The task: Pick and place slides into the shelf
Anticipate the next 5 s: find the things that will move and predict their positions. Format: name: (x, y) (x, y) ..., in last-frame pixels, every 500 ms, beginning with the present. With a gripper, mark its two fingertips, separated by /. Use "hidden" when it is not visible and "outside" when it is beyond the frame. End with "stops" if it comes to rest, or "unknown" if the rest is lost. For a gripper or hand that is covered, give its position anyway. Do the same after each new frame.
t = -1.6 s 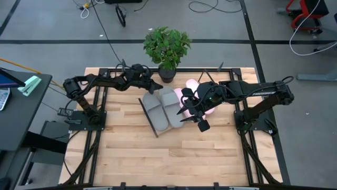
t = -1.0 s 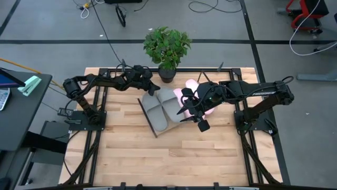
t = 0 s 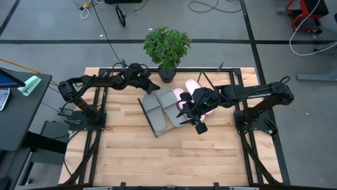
robot's left gripper: (159, 87)/(160, 88) (159, 88)/(160, 89) (158, 88)/(159, 89) (158, 88)/(159, 90) (157, 90)/(159, 92) (157, 91)/(157, 91) (156, 92)/(157, 92) (156, 88)/(157, 91) (150, 84)/(152, 88) (141, 87)/(142, 91) (138, 96)/(138, 99)
robot's right gripper: (180, 124)/(177, 118) (176, 116)/(174, 109) (175, 113)/(173, 107) (174, 113)/(173, 107) (174, 114)/(172, 108) (174, 114)/(172, 108) (174, 114)/(172, 108) (175, 115)/(173, 109) (176, 115)/(174, 108) (176, 110)/(175, 104) (179, 107)/(179, 105)

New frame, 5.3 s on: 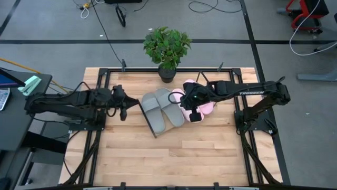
robot's left gripper: (138, 101)/(139, 103) (135, 105)/(135, 105) (131, 107)/(131, 107) (129, 107)/(130, 107) (130, 106)/(131, 106) (131, 105)/(131, 105) (131, 108)/(131, 108) (131, 109)/(131, 109) stops
robot's right gripper: (181, 107)/(181, 106) (180, 110)/(180, 110) (177, 109)/(177, 109) (178, 108)/(178, 108) (178, 108)/(178, 108) (178, 107)/(178, 107) (188, 104)/(188, 104) (202, 109)/(202, 109) (205, 114)/(205, 114) (206, 116)/(206, 116) (206, 117)/(206, 117)

